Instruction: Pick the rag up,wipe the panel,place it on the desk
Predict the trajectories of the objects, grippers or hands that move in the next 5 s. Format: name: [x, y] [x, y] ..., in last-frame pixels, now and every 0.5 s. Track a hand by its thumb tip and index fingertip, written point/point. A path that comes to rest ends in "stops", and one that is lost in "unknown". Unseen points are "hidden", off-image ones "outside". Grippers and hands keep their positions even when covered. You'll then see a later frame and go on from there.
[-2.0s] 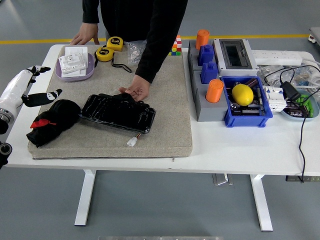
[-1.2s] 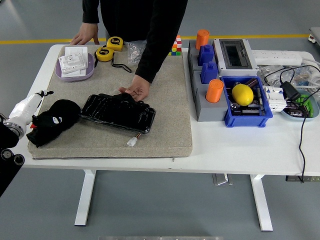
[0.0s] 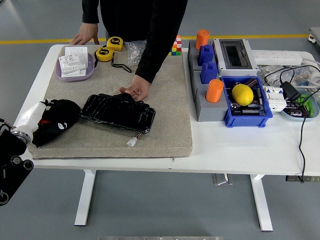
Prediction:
black rag with red tag: [54, 122] [54, 122] [54, 122] [52, 120] [52, 119] [58, 115] [70, 106] [83, 106] [107, 114] [128, 123] [137, 126]
robot hand: [72, 125]/[58, 103] [69, 121]/[57, 106] [66, 118]/[53, 105] [64, 116]/[51, 105] [64, 115]/[51, 104] [70, 110]/[57, 99] [82, 101]/[70, 89] [96, 102]/[84, 90] [119, 112]/[109, 96] [141, 124]/[134, 105] [149, 127]/[144, 107]

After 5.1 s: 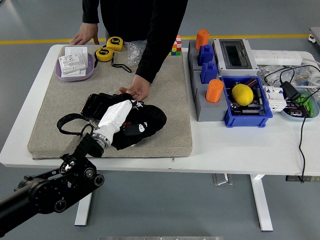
black rag with red tag: [138, 126] [122, 116] [104, 112] [85, 107] [82, 107] [99, 110] [120, 118] [133, 124] [126, 122] [99, 114] [82, 112]
robot hand: [150, 127]/[146, 107] [134, 116]/[126, 100] [114, 108]/[104, 94] [97, 103]/[84, 91] [93, 103]/[79, 91] [110, 107]/[98, 93] [131, 117]/[123, 100] [146, 125]/[140, 106] [138, 122]/[131, 104] [110, 111]/[99, 96] [92, 108]/[80, 93]

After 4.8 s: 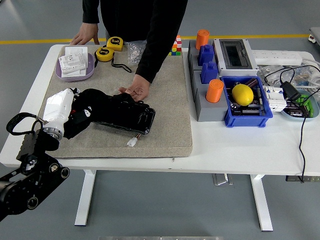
black rag with red tag: [84, 113] [79, 110] [92, 111] [118, 117] [138, 126] [132, 122] [114, 114] [92, 109] [68, 109] [58, 112] [56, 114]
robot hand: [94, 109]/[82, 94] [89, 106]/[76, 92] [103, 108]/[92, 93] [128, 117]/[120, 99] [151, 128]/[146, 107] [144, 123]/[139, 105] [125, 113]/[115, 95] [102, 106]/[91, 90] [78, 104]/[65, 91] [68, 107]/[54, 94] [65, 110]/[51, 97]

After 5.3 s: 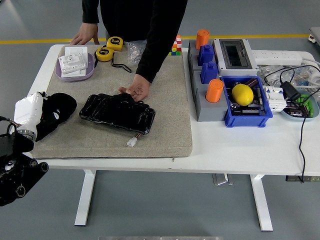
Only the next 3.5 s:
robot hand: [63, 112]/[50, 98] [62, 115]/[49, 102] [69, 113]/[52, 98] [74, 102]/[53, 86] [77, 84]/[58, 67] [82, 67]/[69, 53] [78, 60]/[74, 52] [66, 55]/[66, 53]
human hand on the left: [97, 44]/[79, 46] [97, 44]/[79, 46] [97, 44]/[79, 46] [97, 44]/[79, 46] [92, 44]/[76, 45] [76, 45]/[64, 48] [60, 49]/[53, 53] [57, 50]/[54, 54]

